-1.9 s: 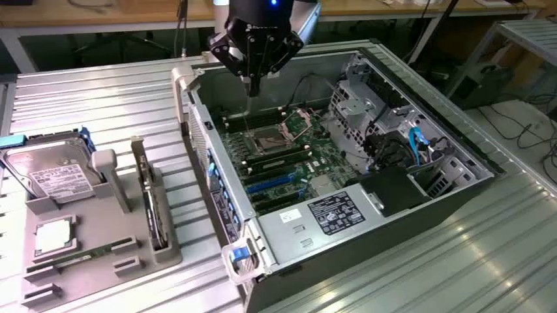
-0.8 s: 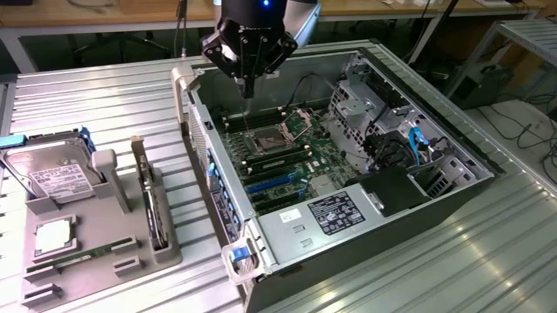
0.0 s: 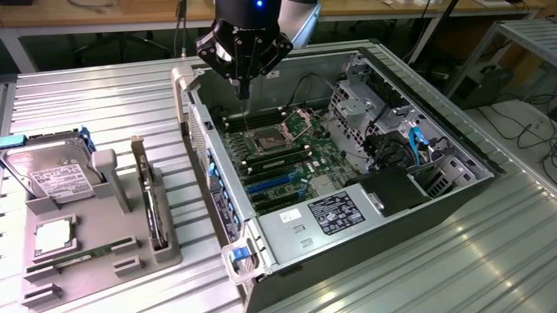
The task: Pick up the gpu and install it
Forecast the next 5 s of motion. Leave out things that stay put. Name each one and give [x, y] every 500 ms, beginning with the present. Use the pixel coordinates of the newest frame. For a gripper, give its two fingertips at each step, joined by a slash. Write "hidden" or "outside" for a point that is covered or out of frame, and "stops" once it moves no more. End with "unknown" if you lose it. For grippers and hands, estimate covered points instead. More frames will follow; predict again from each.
gripper: [243, 96]/[242, 96] [241, 96]/[240, 96] [238, 97]/[238, 97] [236, 97]/[236, 97] [234, 98]/[234, 98] [232, 99]/[231, 99] [230, 99]/[230, 99] [229, 100]/[229, 100] [228, 101]/[227, 101] stops

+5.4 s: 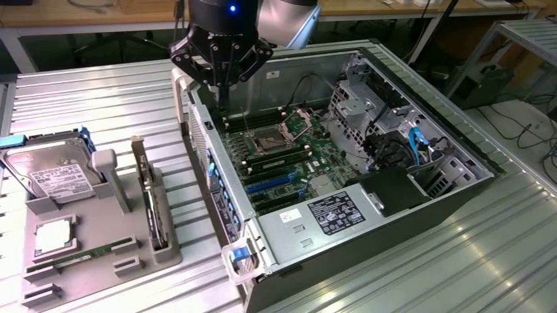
gripper: [223, 102]/[223, 102] [221, 103]/[221, 103] [220, 104]/[220, 104] [219, 105]/[218, 105] [216, 106]/[216, 106] [215, 107]/[214, 107] [213, 108]/[213, 108] [212, 109]/[212, 109] [210, 111]/[209, 111] [208, 112]/[207, 112] [206, 114]/[205, 114]

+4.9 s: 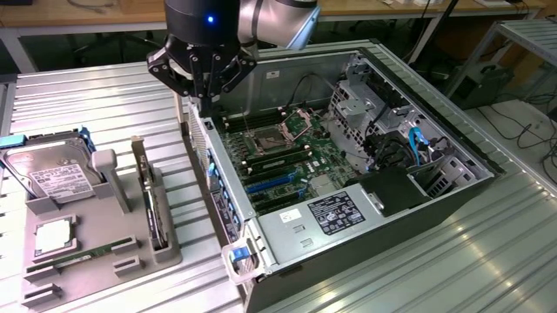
gripper: [206, 113]/[206, 113] [204, 115]/[204, 115] [202, 116]/[202, 116] [200, 118]/[200, 118] [198, 119]/[198, 119] [197, 121]/[196, 121] [195, 122]/[195, 122] [193, 124]/[192, 124] [191, 125]/[191, 126] [190, 127]/[189, 127] [187, 129]/[187, 129]

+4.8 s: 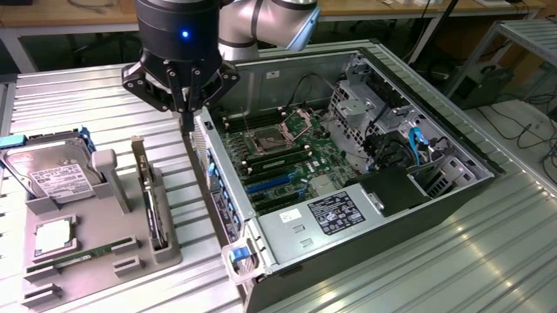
gripper: [189, 128]/[188, 128] [184, 131]/[183, 131] [177, 134]/[176, 134] [173, 136]/[173, 136] [171, 137]/[170, 137] [168, 139]/[168, 139] [166, 140]/[165, 140] [163, 142]/[162, 142] [159, 144]/[159, 144] [156, 146]/[156, 146] [153, 148]/[153, 148]

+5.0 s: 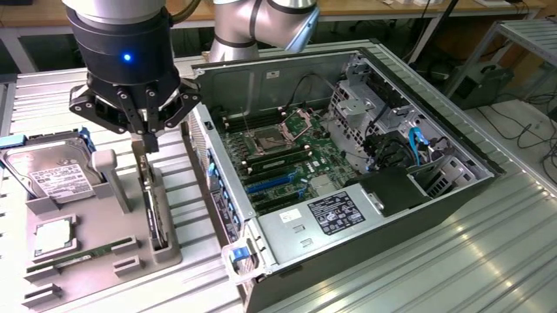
gripper: [153, 148]/[153, 148] [149, 151]/[149, 151] [140, 154]/[140, 154] [137, 156]/[137, 157] [137, 157]/[136, 157] [137, 157]/[136, 157] [137, 157]/[136, 157] [151, 155]/[122, 159] [159, 152]/[111, 159] stops

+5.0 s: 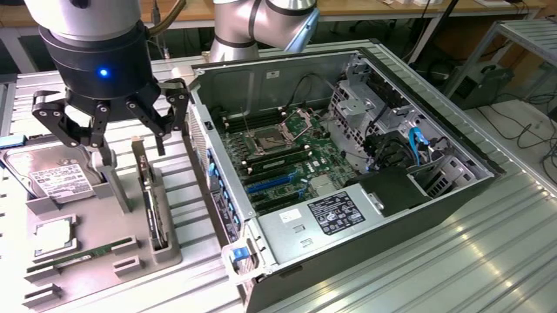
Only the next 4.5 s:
gripper: [159, 152]/[111, 161] [160, 154]/[112, 163] [160, 157]/[114, 166] [161, 159]/[115, 168] [162, 161]/[116, 170] [162, 162]/[116, 171] [162, 163]/[117, 172] stops

